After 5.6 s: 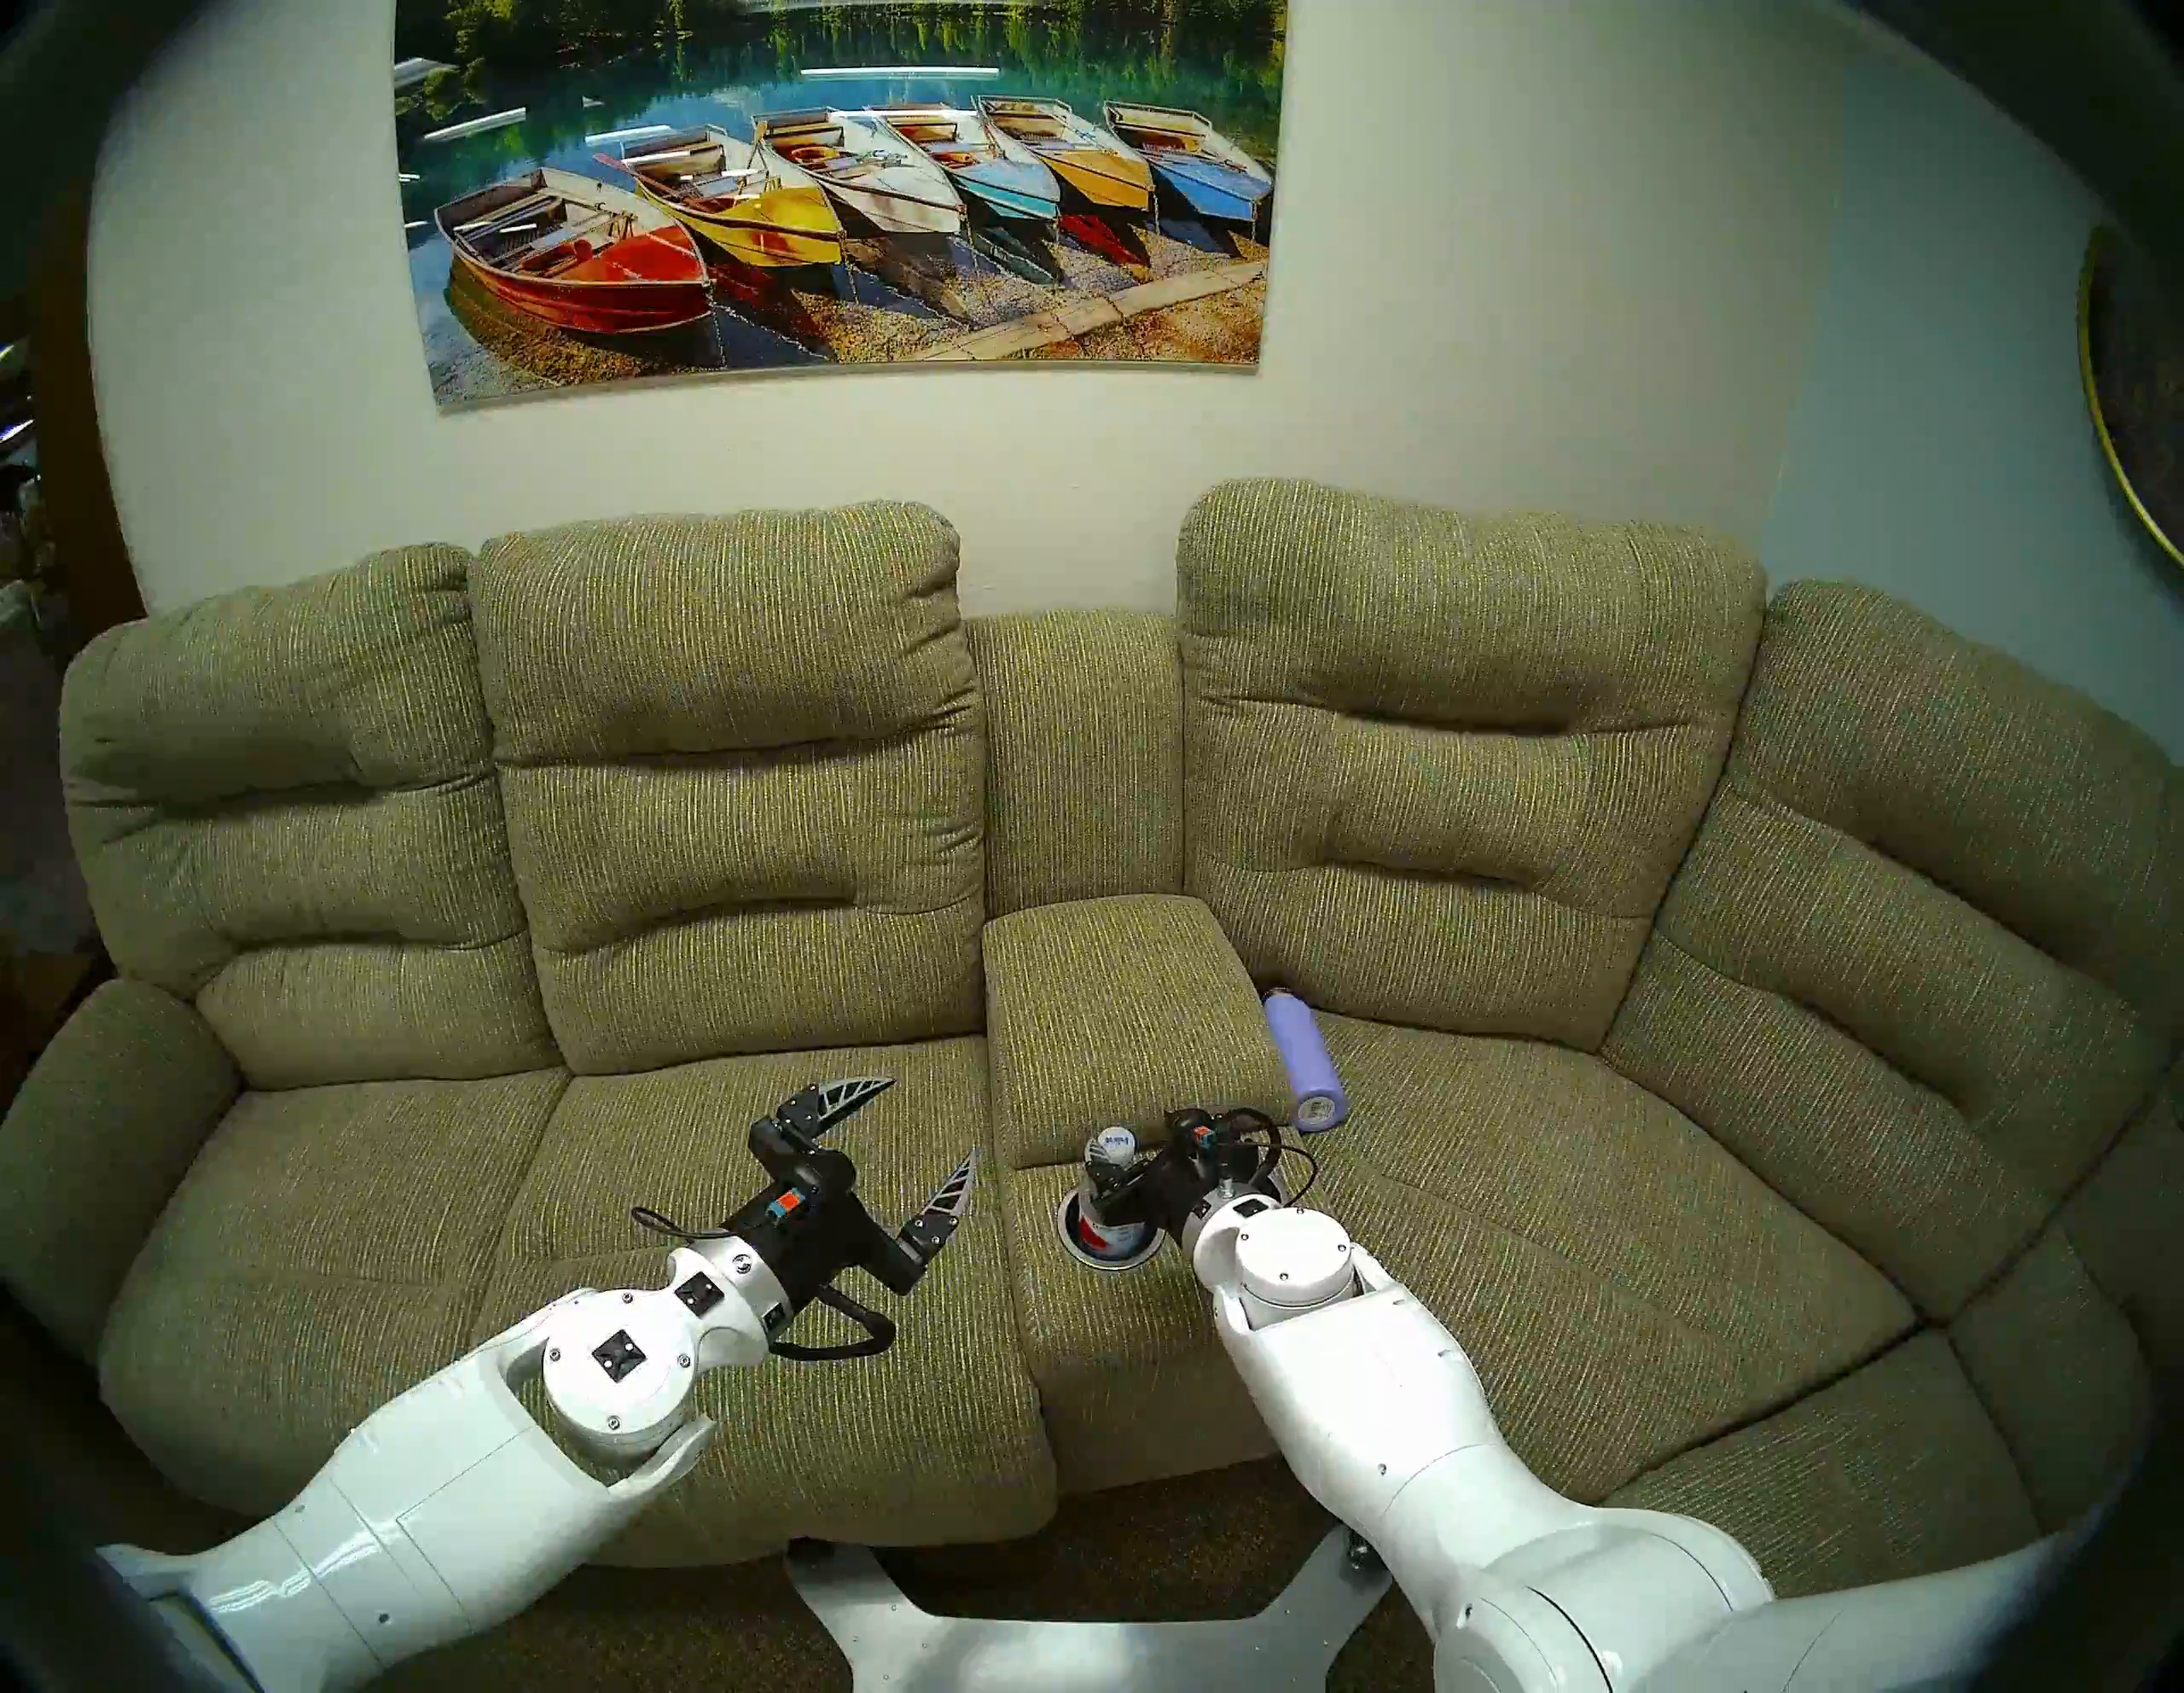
clear plastic soda bottle: (1109, 1208) (1110, 1200) (1112, 1191) (1117, 1172) (1181, 1120) (1265, 1088) (1317, 1084) (1351, 1092) (1363, 1121) stops
robot's right gripper: (1162, 1114)/(1091, 1140) (1163, 1113)/(1092, 1139) (1133, 1121)/(1098, 1135) (1117, 1080)/(1098, 1087) (1196, 1013)/(1176, 1019) (1291, 993)/(1270, 996) (1341, 992)/(1320, 995) (1377, 1001)/(1355, 1004) (1382, 1033)/(1362, 1035) stops

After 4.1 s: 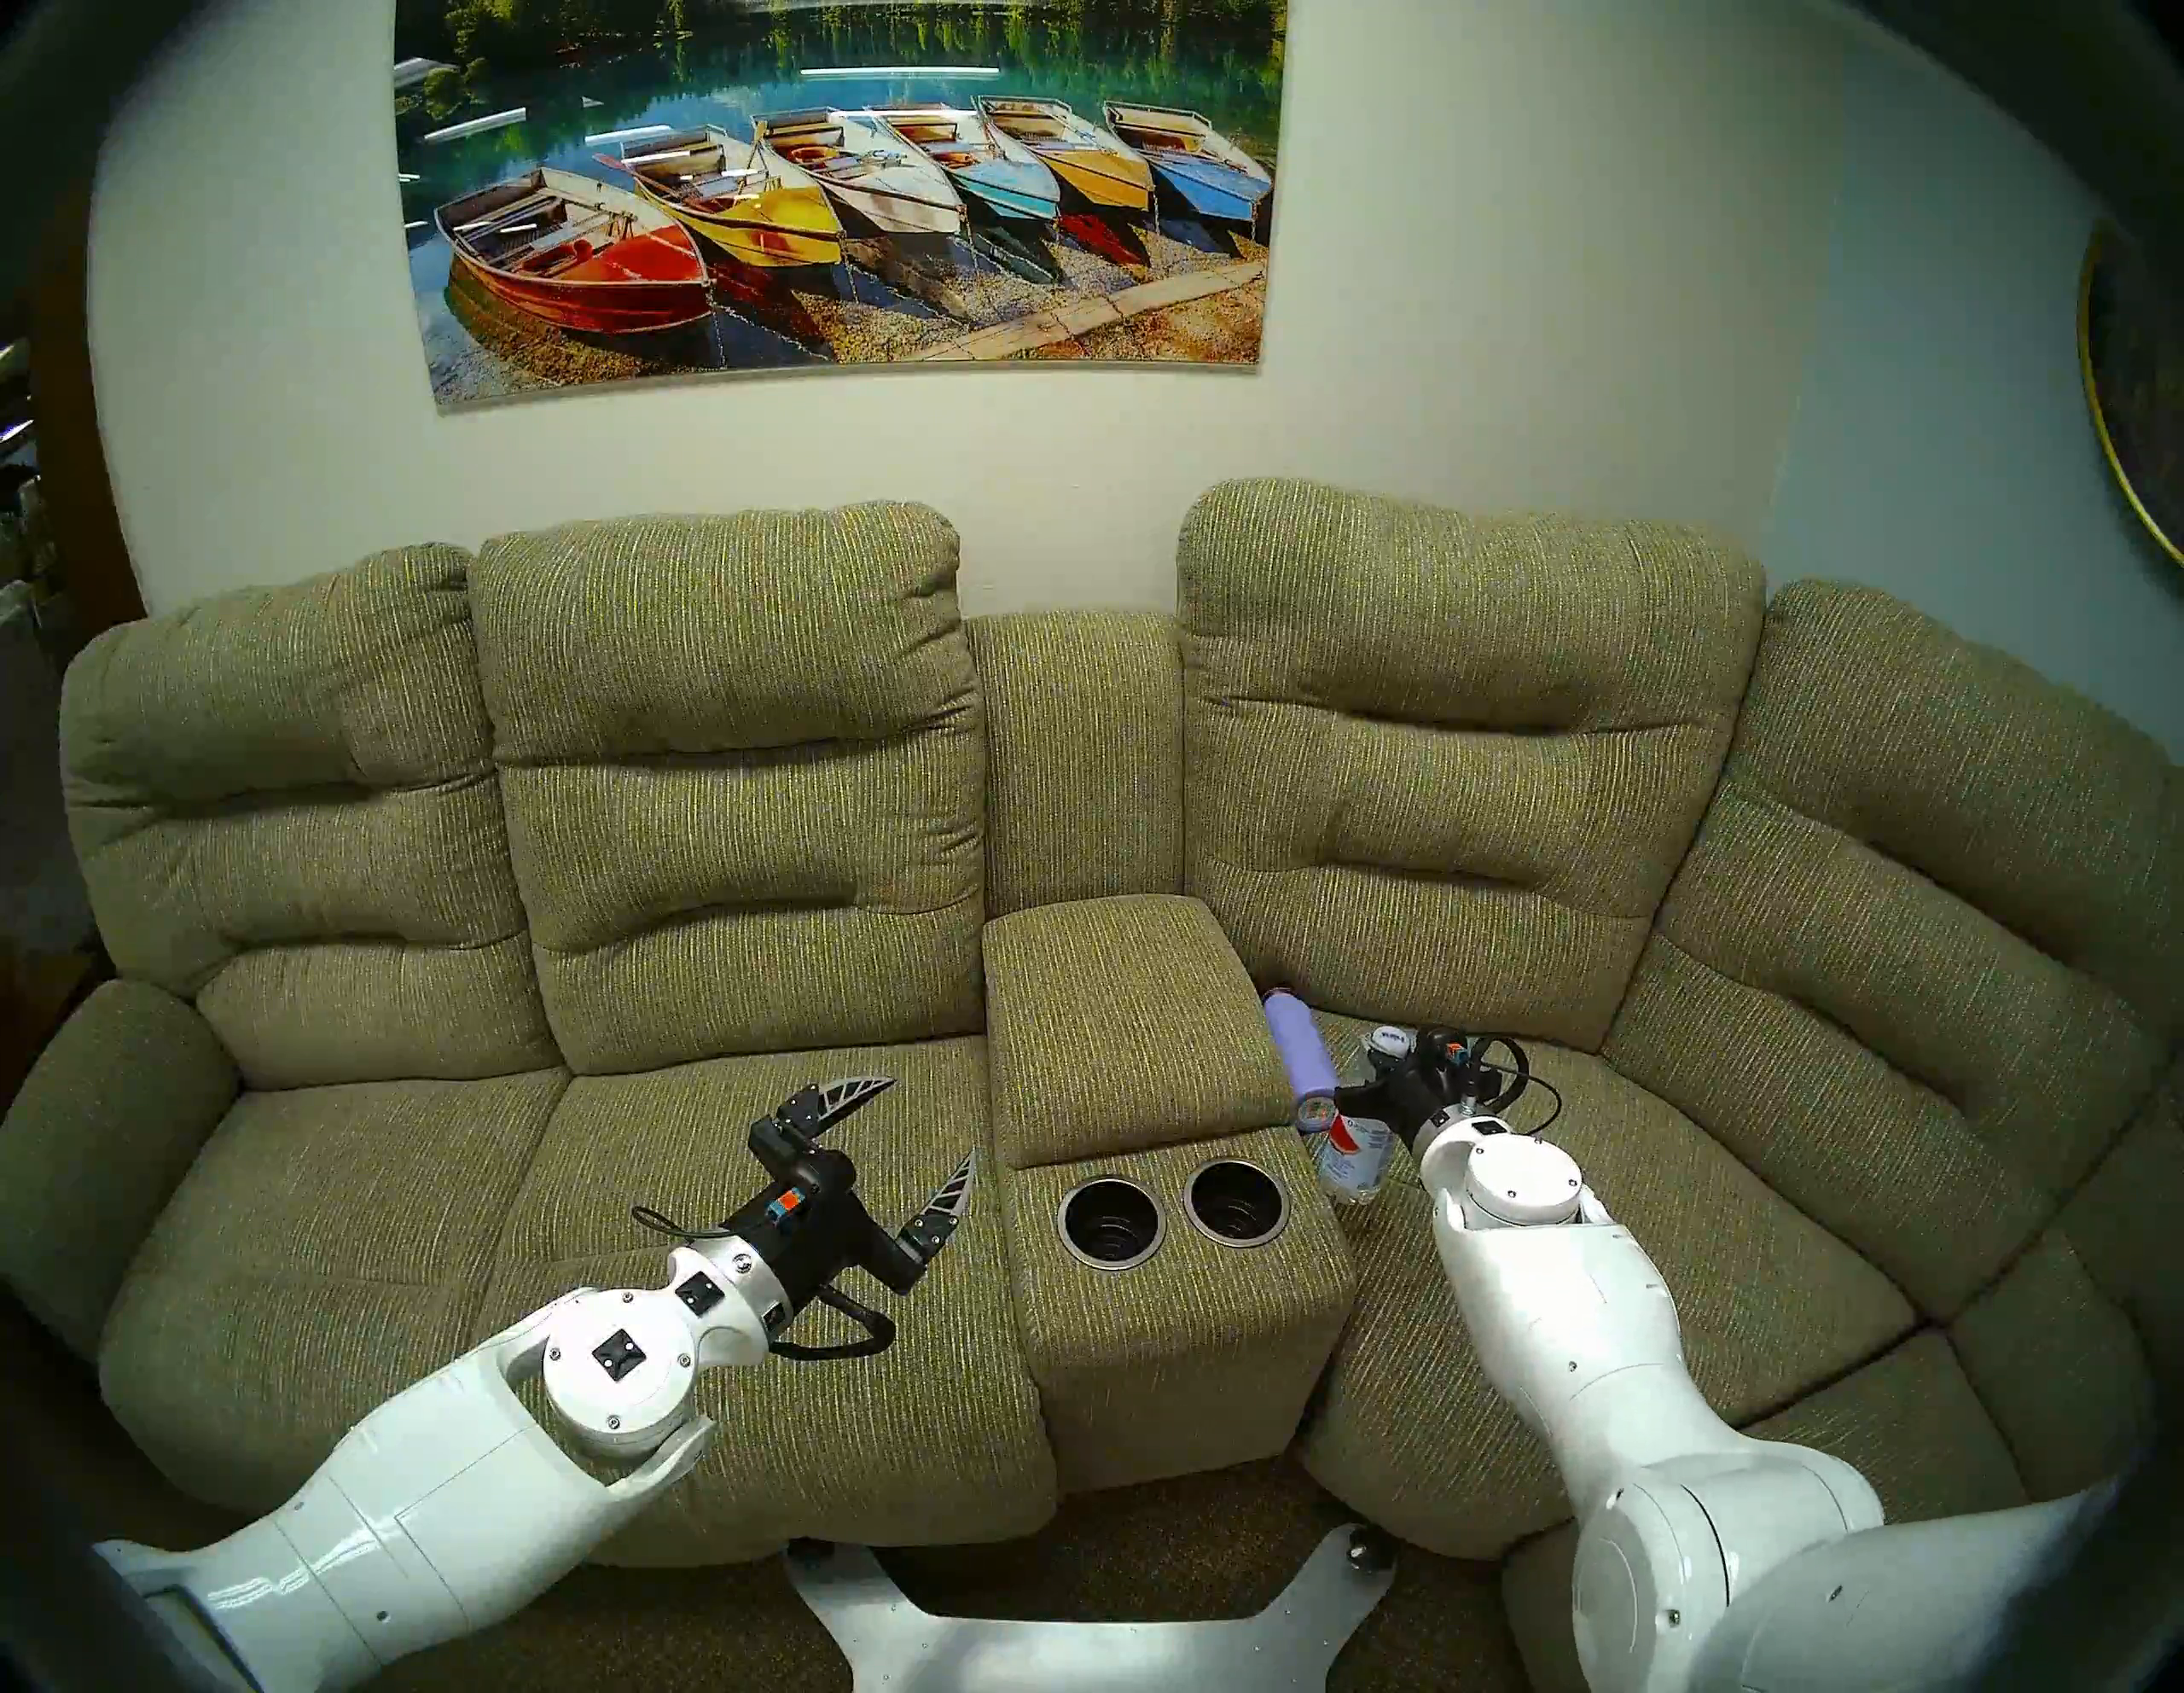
robot's right gripper: (1385, 1030)/(1365, 1032) (1389, 1028)/(1368, 1031) (1374, 1020)/(1354, 1023) (1370, 1020)/(1351, 1023) (1371, 1009)/(1352, 1012) (1394, 999)/(1322, 1011) (1392, 983)/(1319, 994) (1393, 941)/(1318, 959) (1412, 935)/(1335, 960) (1431, 968)/(1353, 997) (1439, 969)/(1357, 1001)

